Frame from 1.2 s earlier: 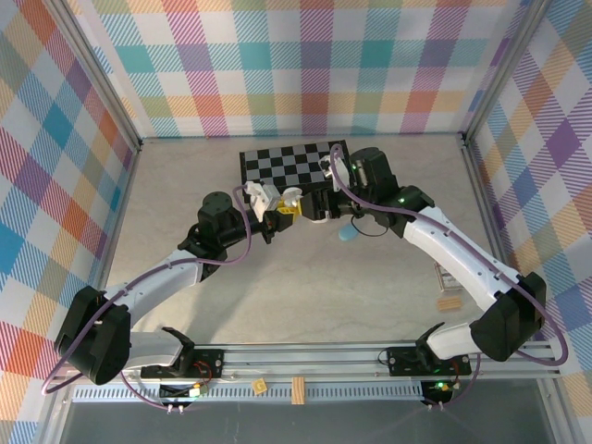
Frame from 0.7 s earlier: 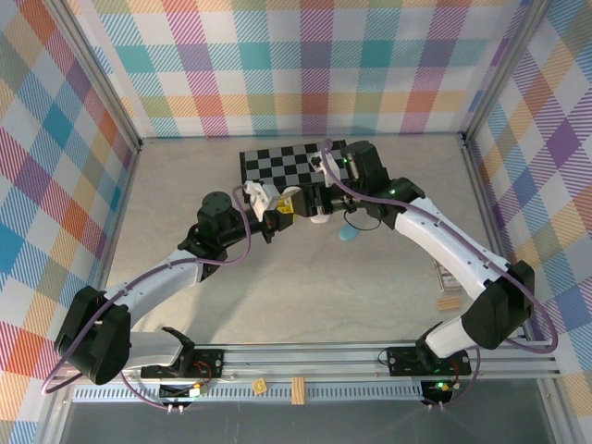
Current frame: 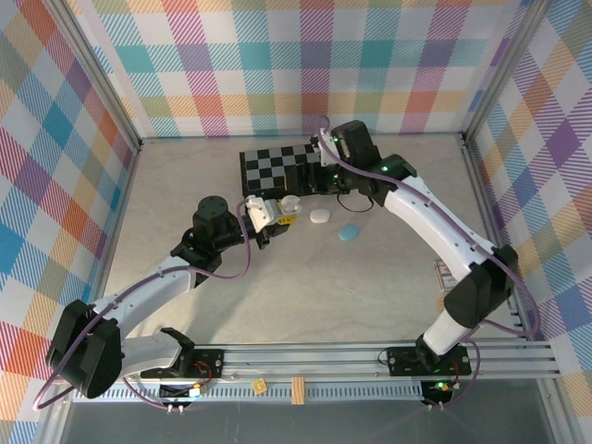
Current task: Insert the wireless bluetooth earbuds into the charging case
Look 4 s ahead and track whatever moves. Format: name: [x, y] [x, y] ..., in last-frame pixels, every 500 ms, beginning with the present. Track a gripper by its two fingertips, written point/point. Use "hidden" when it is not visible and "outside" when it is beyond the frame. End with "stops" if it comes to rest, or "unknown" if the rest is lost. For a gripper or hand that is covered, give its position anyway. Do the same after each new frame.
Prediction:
white earbud charging case: [290, 204] [292, 211] [294, 221] [295, 227] [301, 229] [312, 239] [315, 251] stops
robot's left gripper: [292, 210]/[295, 215] [292, 209]/[294, 214] [295, 226]/[296, 232] [295, 231]/[296, 237] [279, 213]/[293, 248] [266, 223]/[286, 252] [265, 223]/[285, 252] [217, 208]/[249, 220] [190, 227]/[221, 227]
robot's right gripper: [287, 184]/[309, 183] [295, 199]/[319, 195] [311, 239]/[316, 209] [298, 234]/[297, 226] [316, 217]/[318, 212] [315, 236]/[319, 236] [312, 251]/[321, 256] [343, 205]/[370, 208] [385, 219]/[415, 217]

